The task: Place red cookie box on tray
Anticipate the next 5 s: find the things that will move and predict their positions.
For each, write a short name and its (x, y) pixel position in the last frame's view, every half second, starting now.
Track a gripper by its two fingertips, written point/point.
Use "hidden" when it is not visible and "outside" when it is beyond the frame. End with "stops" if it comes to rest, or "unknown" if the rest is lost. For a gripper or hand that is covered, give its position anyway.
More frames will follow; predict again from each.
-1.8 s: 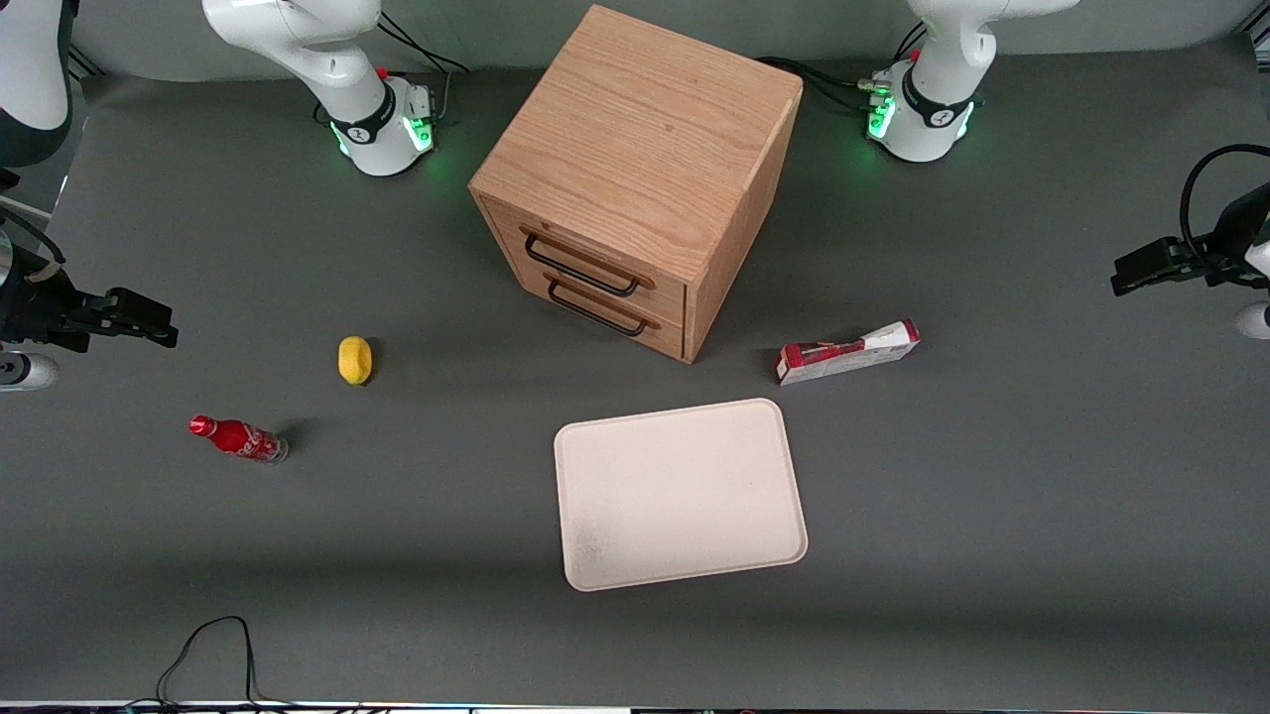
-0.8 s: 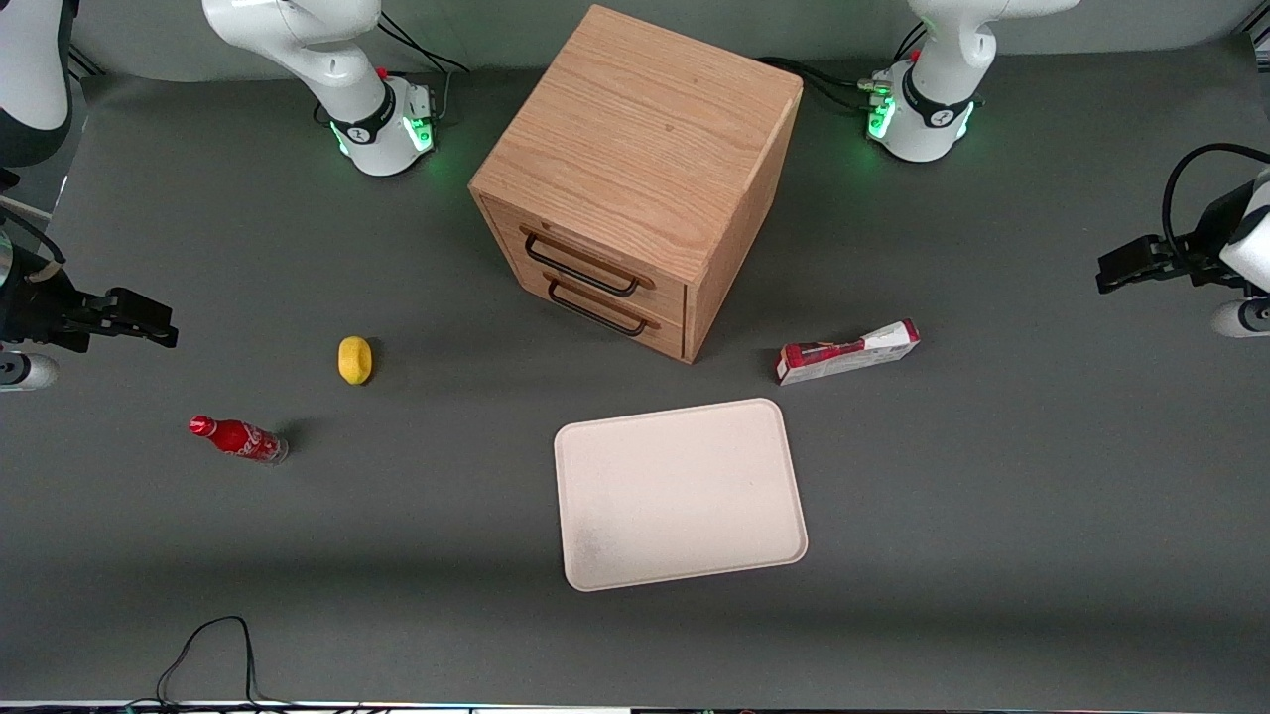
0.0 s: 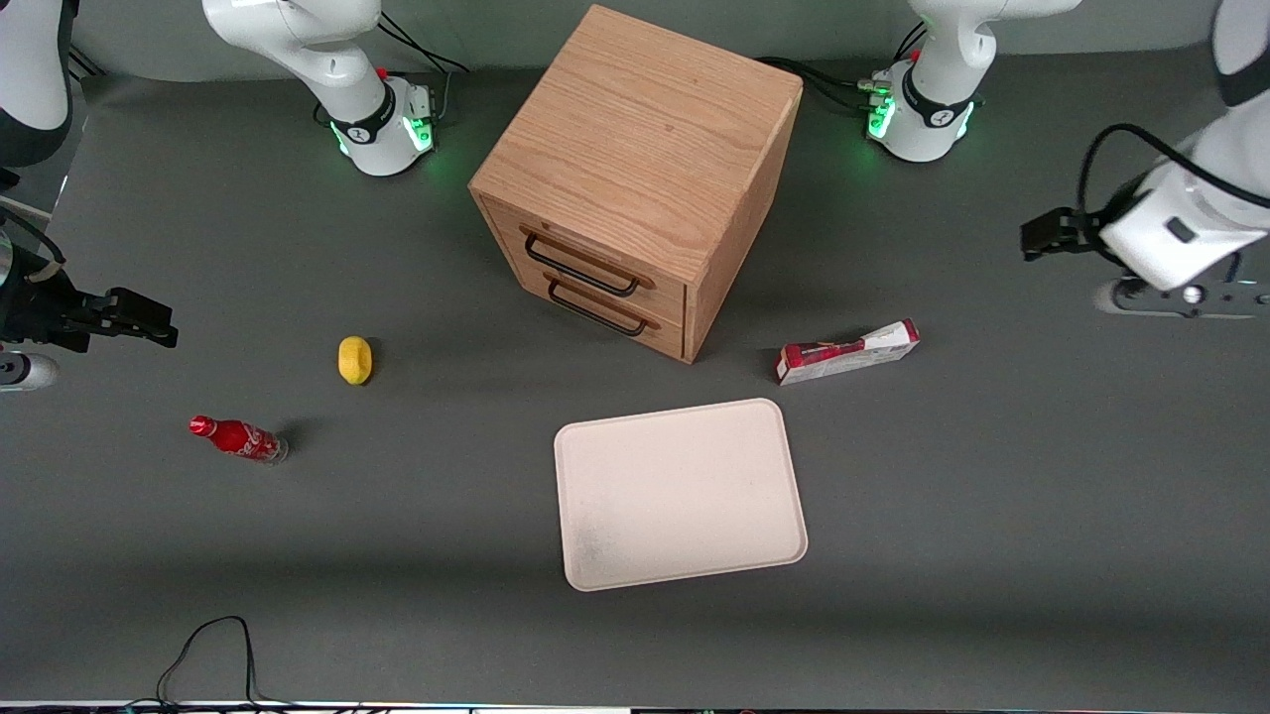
gripper: (1030, 253)/(1114, 255) (919, 192)/(996, 227) (952, 173)/(990, 244) (925, 197)/(940, 265) (911, 231)/(925, 296) (881, 292)/(892, 353) (859, 316)/(870, 369) (842, 316)/(855, 366) (835, 326)/(849, 374) (837, 334)/(847, 369) (847, 353)/(847, 356)

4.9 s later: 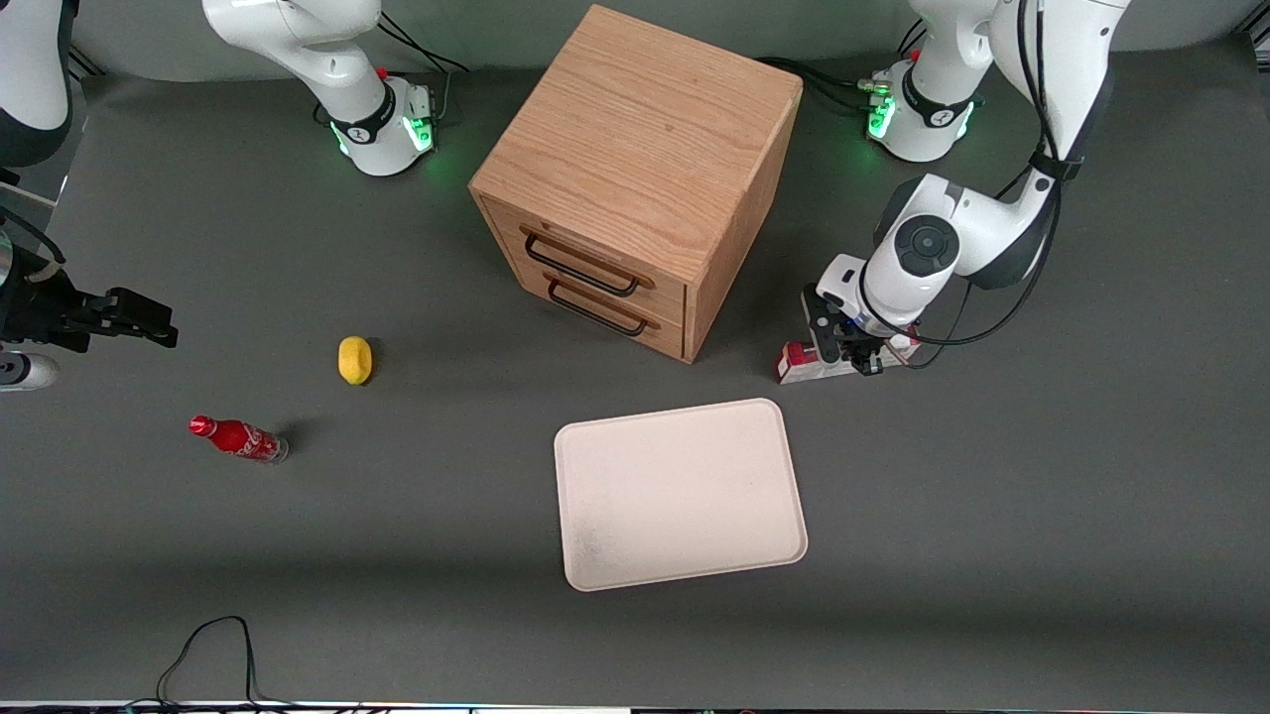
red cookie box: (849, 353) (855, 355) (922, 350) (980, 357) (1007, 378) (940, 412) (813, 441) (778, 456) (774, 474) stops
gripper: (846, 352)/(848, 357) (849, 355)/(849, 357) (908, 342)/(909, 344) (1019, 350)/(1021, 353) (1040, 368)/(1042, 370) (959, 397)/(960, 400) (797, 428)/(800, 429) (776, 458)/(778, 458) (779, 474)/(782, 474) (772, 473)/(774, 473) (766, 476)/(770, 475)

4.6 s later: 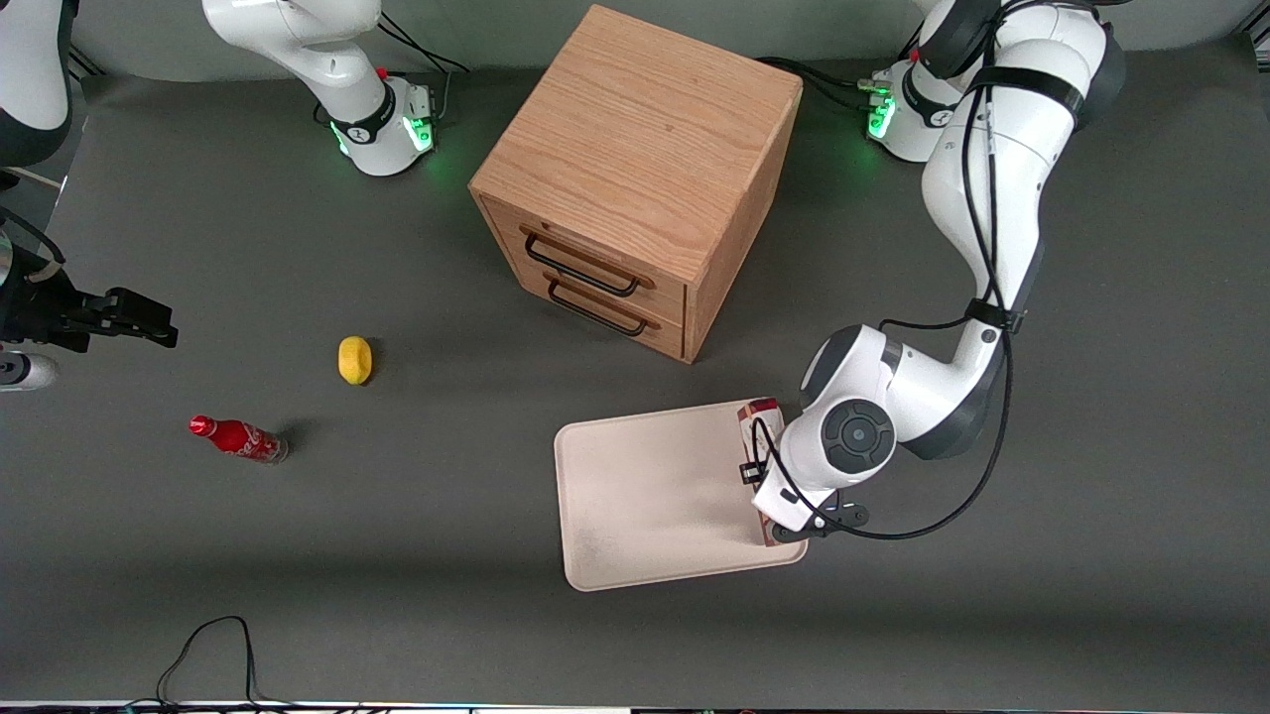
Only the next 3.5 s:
gripper: (771, 472)/(773, 472) (765, 476)/(772, 475) (746, 482)/(794, 472) (749, 488)/(805, 475) (851, 435)/(922, 427) (984, 340)/(1065, 327) (1094, 289)/(1178, 275) (1104, 279)/(1186, 270)

